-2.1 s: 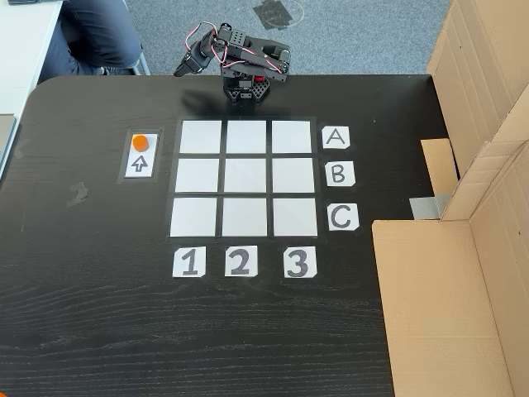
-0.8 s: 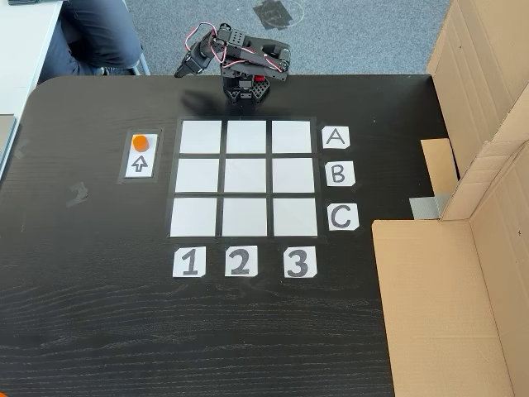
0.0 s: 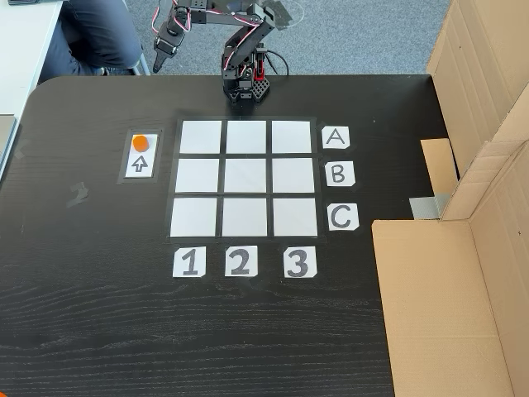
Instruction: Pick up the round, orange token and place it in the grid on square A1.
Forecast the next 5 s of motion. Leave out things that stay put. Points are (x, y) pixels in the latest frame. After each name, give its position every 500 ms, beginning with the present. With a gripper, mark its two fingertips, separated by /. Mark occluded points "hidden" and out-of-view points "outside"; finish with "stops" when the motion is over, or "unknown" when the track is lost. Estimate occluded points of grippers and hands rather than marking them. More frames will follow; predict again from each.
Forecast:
round orange token: (141, 143) (141, 143) (141, 143) (141, 143) (141, 143) (141, 143) (141, 143) (140, 142) (138, 138) (142, 128) (156, 110)
gripper: (157, 69)/(161, 61) (145, 82)/(148, 71) (140, 105)/(142, 91) (141, 125)/(140, 107) (142, 135)/(139, 116) (141, 139)/(138, 121) (141, 143)/(139, 124) (141, 145)/(139, 132) (140, 145)/(139, 136) (131, 129)/(130, 120) (137, 96)/(137, 88)

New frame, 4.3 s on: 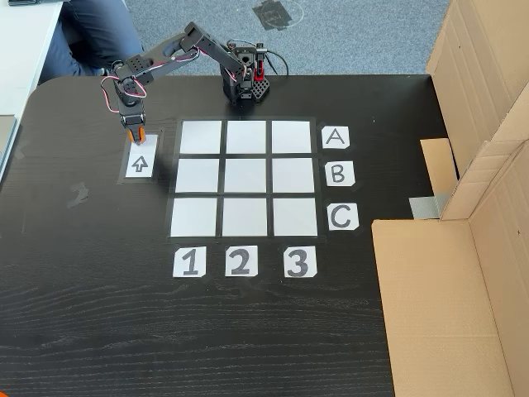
round orange token: (136, 135) (150, 117) (164, 100) (177, 95) (186, 111) (192, 122) (196, 128) stops
gripper: (139, 140)/(138, 131) (129, 109)/(129, 100) (156, 89)/(155, 80) (183, 98)/(180, 90) (191, 114)/(185, 106) (194, 127)/(188, 120) (198, 131)/(191, 124) (200, 133)/(193, 126) (199, 134)/(187, 121) (191, 132)/(176, 115) (147, 108)/(138, 88)

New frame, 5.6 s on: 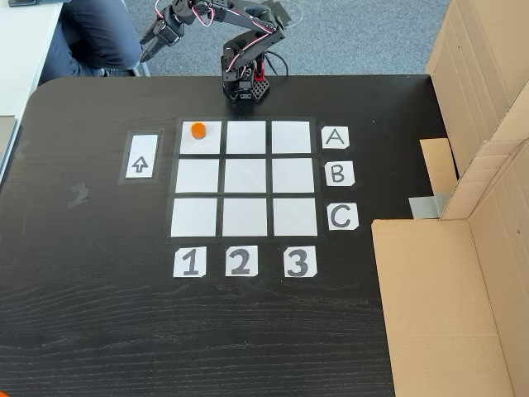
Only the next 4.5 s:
gripper: (142, 50)/(144, 35) (169, 56)/(170, 50) (178, 71)/(179, 71) (174, 78)/(174, 78) (174, 83)/(174, 83) stops

